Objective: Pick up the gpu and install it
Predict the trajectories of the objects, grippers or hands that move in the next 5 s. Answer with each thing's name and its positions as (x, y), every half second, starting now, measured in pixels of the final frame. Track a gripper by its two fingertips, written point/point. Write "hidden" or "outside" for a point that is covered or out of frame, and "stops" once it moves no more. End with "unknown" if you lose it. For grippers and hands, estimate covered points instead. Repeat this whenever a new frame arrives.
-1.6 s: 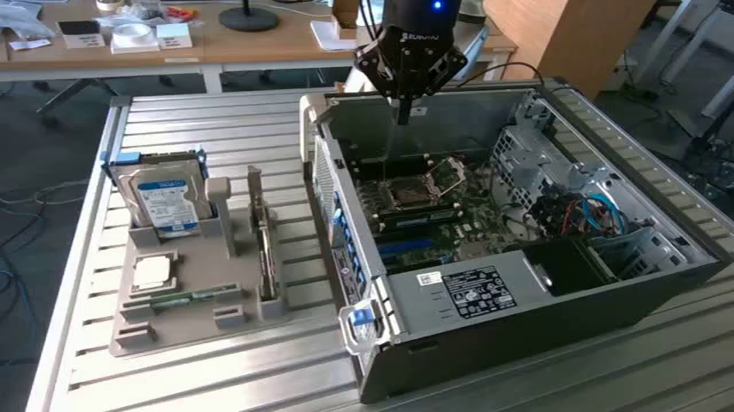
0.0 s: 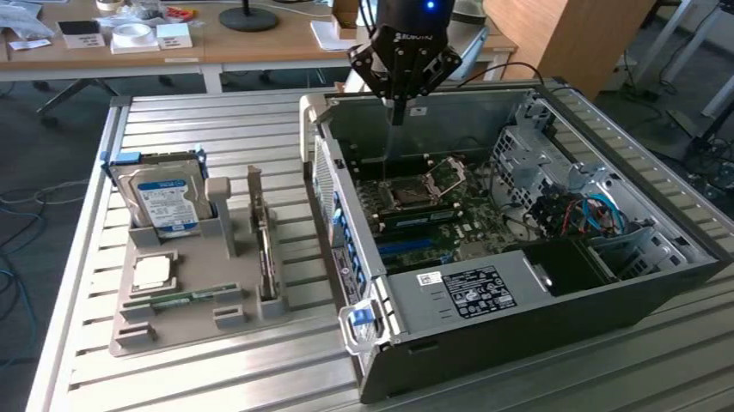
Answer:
gripper: (394, 122)/(394, 122) (392, 122)/(391, 122) (389, 122)/(388, 122) (386, 122)/(386, 122) (383, 123)/(383, 123) (381, 123)/(381, 123) (379, 123)/(378, 123) (376, 123)/(376, 123) (373, 124)/(373, 124) stops

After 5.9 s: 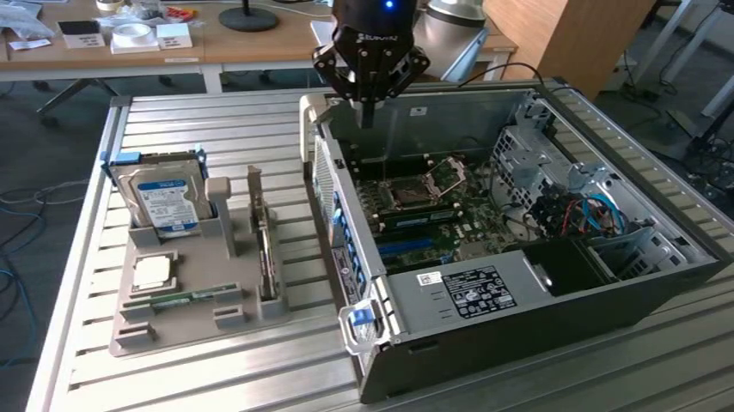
gripper: (364, 125)/(364, 125) (356, 125)/(356, 125) (348, 126)/(348, 126) (340, 127)/(339, 127) (333, 128)/(332, 128) (326, 129)/(325, 129) (320, 129)/(319, 129) (315, 130)/(314, 130) (311, 130)/(310, 130) (306, 130)/(306, 130) (301, 131)/(300, 131)

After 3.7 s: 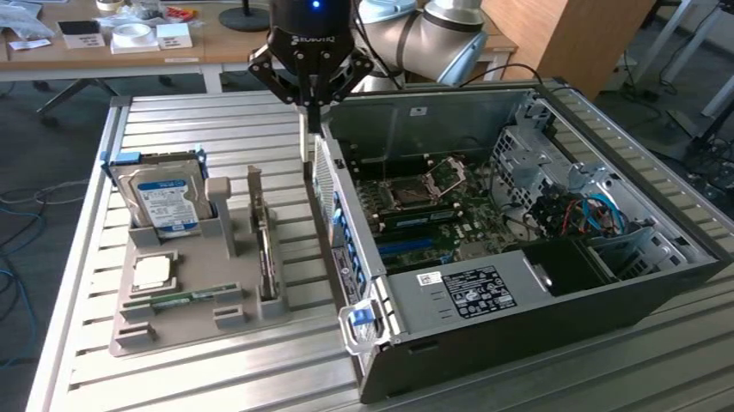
gripper: (313, 130)/(313, 130) (309, 130)/(309, 130) (304, 131)/(304, 131) (298, 131)/(297, 131) (290, 132)/(289, 132) (282, 133)/(281, 133) (275, 134)/(275, 134) (269, 134)/(268, 134) stops

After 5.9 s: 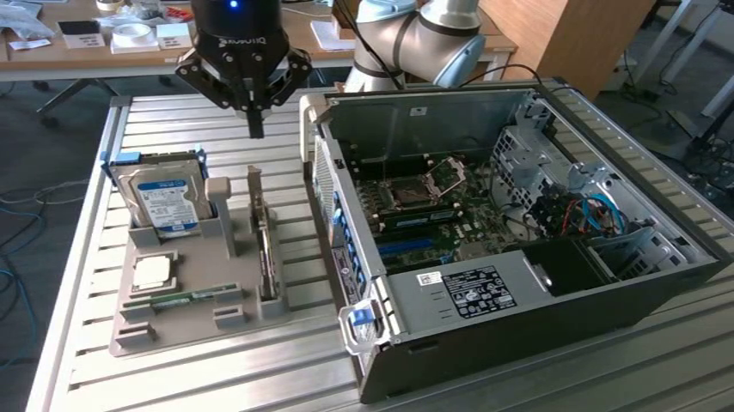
gripper: (257, 135)/(257, 135) (250, 136)/(249, 136) (244, 137)/(243, 137) (244, 137)/(243, 137) (244, 137)/(243, 137) (244, 139)/(244, 139) (245, 142)/(244, 142) (245, 147)/(245, 147) stops

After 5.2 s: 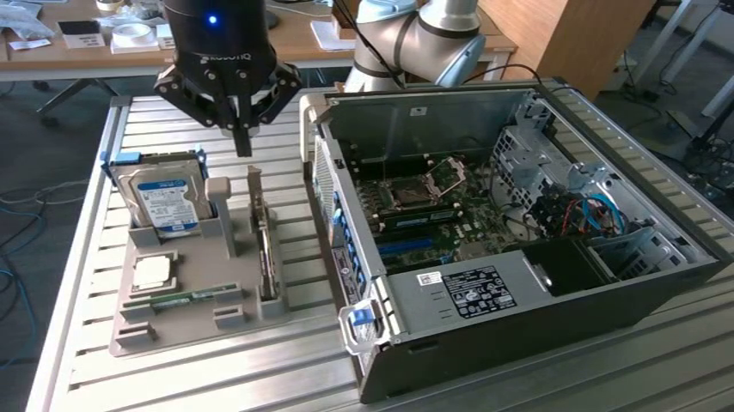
gripper: (246, 154)/(245, 154) (246, 157)/(246, 157) (247, 160)/(246, 160) (246, 162)/(245, 162) (244, 163)/(243, 163) (243, 166)/(242, 167) (243, 170)/(243, 170) (243, 170)/(243, 170) (243, 170)/(243, 170) (246, 170)/(240, 170) (254, 169)/(231, 171)

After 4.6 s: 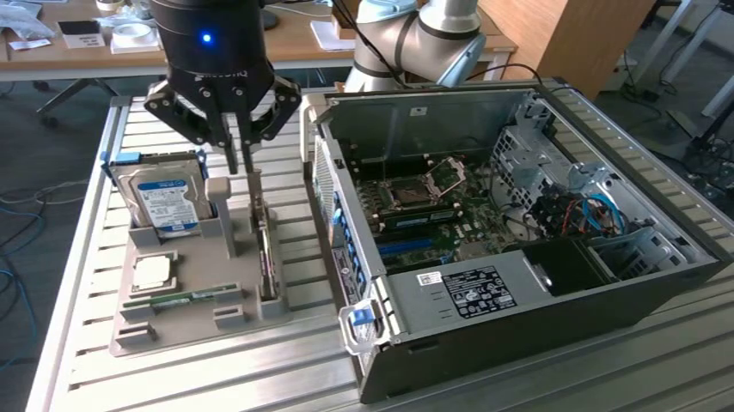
gripper: (247, 170)/(239, 170) (255, 169)/(230, 171) (258, 169)/(227, 171) (259, 174)/(229, 177) (260, 177)/(229, 179) (260, 177)/(229, 179) (260, 177)/(229, 179) (260, 180)/(230, 182) (260, 182)/(230, 185) stops

